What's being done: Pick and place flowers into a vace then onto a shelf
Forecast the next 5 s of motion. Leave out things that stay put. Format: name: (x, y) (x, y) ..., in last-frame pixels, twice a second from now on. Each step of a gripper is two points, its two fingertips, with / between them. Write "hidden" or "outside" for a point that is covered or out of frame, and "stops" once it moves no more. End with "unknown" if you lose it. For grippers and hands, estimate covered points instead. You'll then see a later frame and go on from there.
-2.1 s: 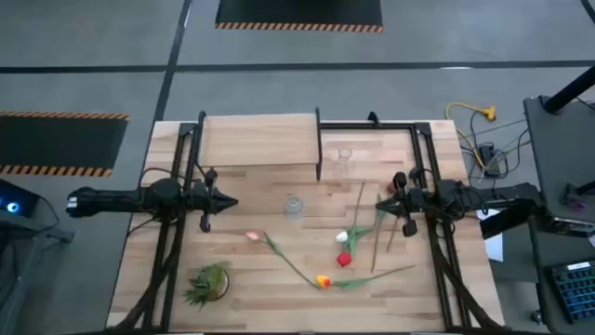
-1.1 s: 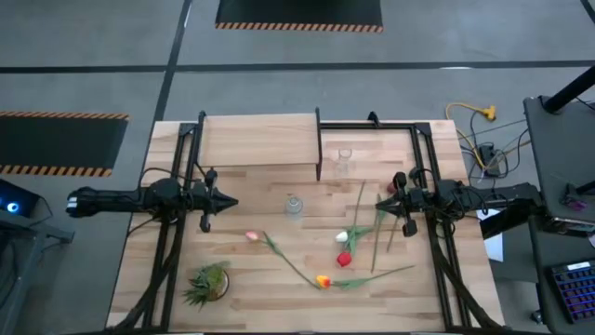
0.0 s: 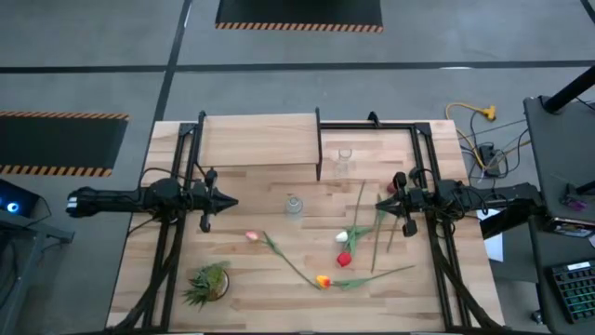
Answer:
robot's right gripper: (375, 207)/(375, 206) (375, 207)/(375, 206) (375, 207)/(375, 206) (375, 207)/(375, 206) (375, 207)/(375, 206) (375, 207)/(375, 206) (378, 203)/(378, 202) (377, 194)/(377, 193) (376, 182)/(377, 172) (365, 185)/(367, 178) (369, 198)/(374, 195)

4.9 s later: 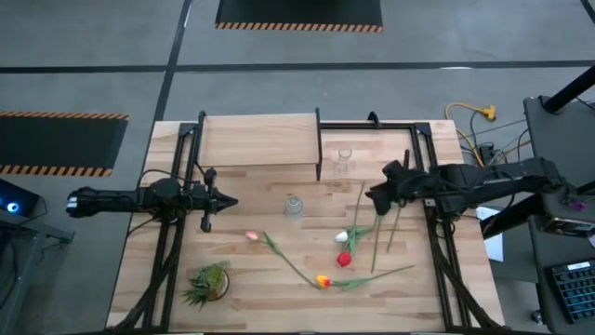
dark red tulip: (382, 223) (382, 223) (382, 223) (382, 223) (382, 223) (381, 223) (380, 223) (379, 223) (377, 219) (368, 198) (354, 167)
robot's right gripper: (366, 195)/(371, 192) (369, 208)/(375, 205) (377, 223)/(383, 221) (379, 228)/(386, 225) (378, 228)/(384, 226) (376, 229)/(382, 226) (378, 229)/(382, 227) (380, 229)/(381, 229) (377, 225)/(377, 225) (368, 203)/(368, 203) (358, 178)/(358, 178)

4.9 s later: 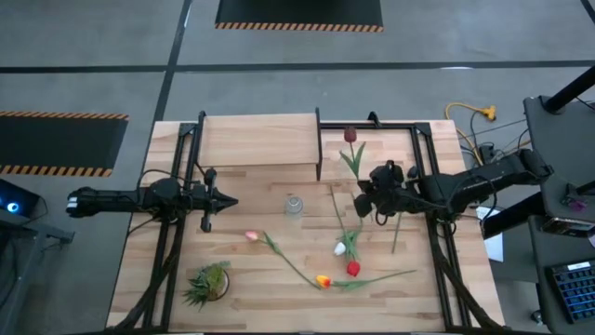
dark red tulip: (354, 173) (351, 143) (350, 120) (344, 115) (334, 124) (342, 127) (351, 132) stops
robot's right gripper: (358, 183)/(358, 183) (353, 152)/(353, 152) (348, 124)/(348, 124) (340, 123)/(340, 123) (334, 130)/(334, 130) (340, 135)/(340, 135) (342, 137)/(347, 134) (356, 146)/(363, 141) (369, 172)/(376, 169) (380, 196)/(388, 194) (394, 206)/(402, 204)

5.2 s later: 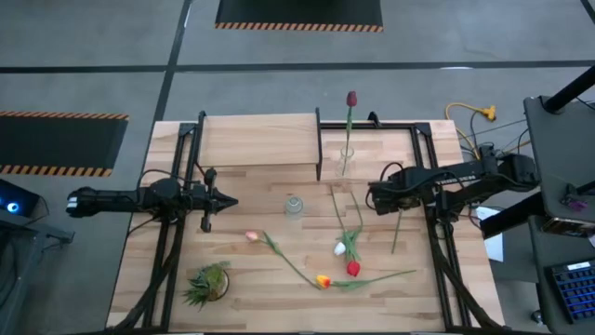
black tulip: (403, 207) (403, 208) (403, 208) (403, 208) (400, 207) (392, 204) (376, 180) (361, 150) (360, 128) (352, 125) (344, 128)
robot's right gripper: (397, 208)/(404, 206) (401, 211)/(407, 209) (401, 211)/(406, 209) (402, 208)/(405, 207) (401, 212)/(402, 211) (395, 205)/(395, 205) (382, 183)/(382, 183) (357, 153)/(357, 153) (363, 125)/(363, 125) (355, 123)/(355, 123) (347, 128)/(347, 128)

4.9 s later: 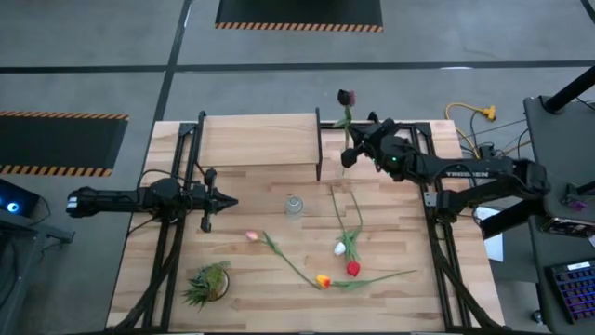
black tulip: (345, 128) (341, 133) (336, 138) (333, 144) stops
robot's right gripper: (348, 127)/(348, 127) (346, 132)/(346, 132) (348, 136)/(353, 133) (351, 146)/(359, 140) (351, 171)/(357, 162) (344, 207)/(346, 195) (314, 242)/(316, 230) (292, 258)/(295, 247) (283, 260)/(287, 247) (282, 262)/(286, 250) (287, 259)/(289, 253)

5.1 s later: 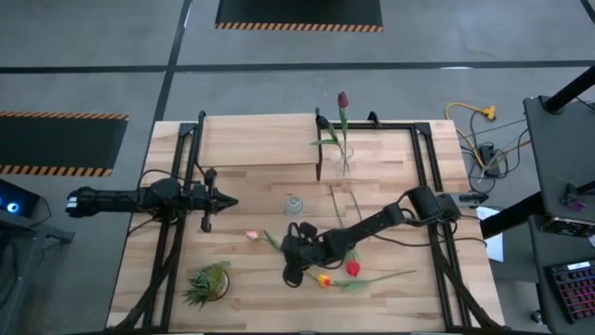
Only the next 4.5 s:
pink tulip: (284, 255) (291, 259) (280, 235) (268, 211) (264, 194) (272, 184) (274, 177) (269, 180) stops
orange-yellow tulip: (362, 280) (377, 278) stops
robot's right gripper: (288, 258)/(290, 255) (291, 256)/(291, 256) (285, 240)/(285, 240) (276, 213)/(276, 213) (265, 195)/(265, 195) (276, 184)/(276, 184) (277, 178)/(277, 178) (275, 178)/(275, 178) (268, 177)/(268, 177) (271, 182)/(271, 181)

